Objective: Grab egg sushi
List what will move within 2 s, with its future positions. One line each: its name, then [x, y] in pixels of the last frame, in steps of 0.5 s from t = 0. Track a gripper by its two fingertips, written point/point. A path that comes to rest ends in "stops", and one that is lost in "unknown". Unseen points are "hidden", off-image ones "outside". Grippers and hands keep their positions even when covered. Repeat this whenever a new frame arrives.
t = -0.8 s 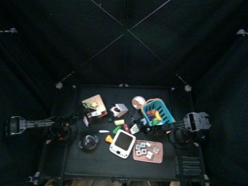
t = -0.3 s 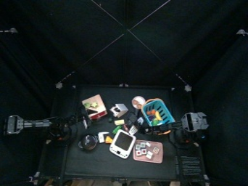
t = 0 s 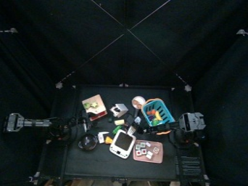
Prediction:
robot's right gripper: [122, 127]/[126, 120] [120, 125]/[124, 118] [118, 127]/[121, 120] stops

